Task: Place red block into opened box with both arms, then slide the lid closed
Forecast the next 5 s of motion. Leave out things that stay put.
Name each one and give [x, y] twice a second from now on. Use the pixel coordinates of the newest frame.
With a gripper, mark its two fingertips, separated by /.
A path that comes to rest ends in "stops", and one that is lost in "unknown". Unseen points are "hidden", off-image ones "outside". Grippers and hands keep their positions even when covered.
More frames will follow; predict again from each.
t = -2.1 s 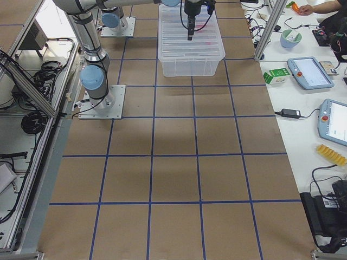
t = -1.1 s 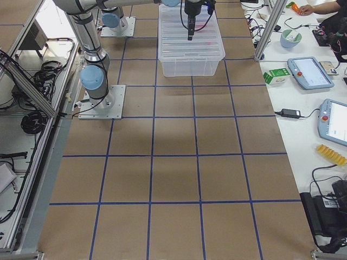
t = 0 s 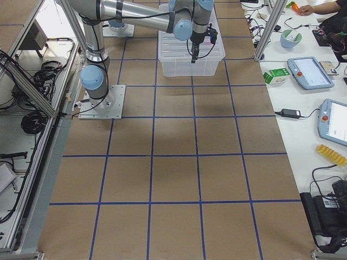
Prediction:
clear plastic box lid: [190, 31] [190, 31] [190, 34] [191, 37] [192, 40] [192, 43] [192, 47] [193, 48] stops
robot's left gripper: outside outside outside/[188, 3] [188, 6]/[187, 11] [187, 9]/[187, 14] [187, 7]/[187, 9] outside outside [182, 9]/[182, 11] [181, 18]/[181, 20] [180, 24]/[179, 27]
robot's right gripper: [193, 52]/[193, 62] [193, 55]/[193, 65] [193, 57]/[193, 67] [194, 62]/[195, 72] [196, 69]/[196, 80] [197, 74]/[196, 85] [197, 77]/[195, 88] [197, 80]/[195, 91] [197, 81]/[195, 92] [202, 65]/[200, 76] [197, 39]/[198, 50]

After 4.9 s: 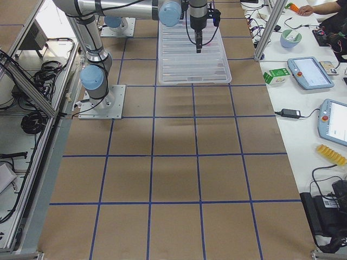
clear plastic box lid: [193, 50] [193, 50] [193, 50] [193, 50] [193, 50] [193, 50] [193, 50] [192, 46] [192, 40] [191, 34] [191, 33]
robot's left gripper: [180, 24]/[180, 26] [180, 27]/[180, 29] [185, 17]/[185, 24] outside/[189, 5] outside stops
robot's right gripper: [198, 41]/[199, 53] [193, 33]/[194, 44] [192, 33]/[193, 44] [192, 34]/[193, 45] [195, 50]/[197, 63] [193, 80]/[195, 93] [188, 89]/[190, 102] [189, 83]/[191, 96] [190, 73]/[191, 85] [189, 65]/[191, 76] [189, 61]/[191, 72]

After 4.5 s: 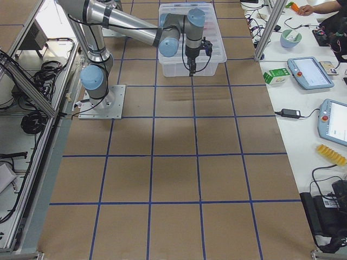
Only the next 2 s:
robot's right gripper: [189, 65]/[191, 76] [189, 61]/[191, 72] [194, 54]/[196, 65] [190, 31]/[191, 42] [188, 27]/[188, 37]

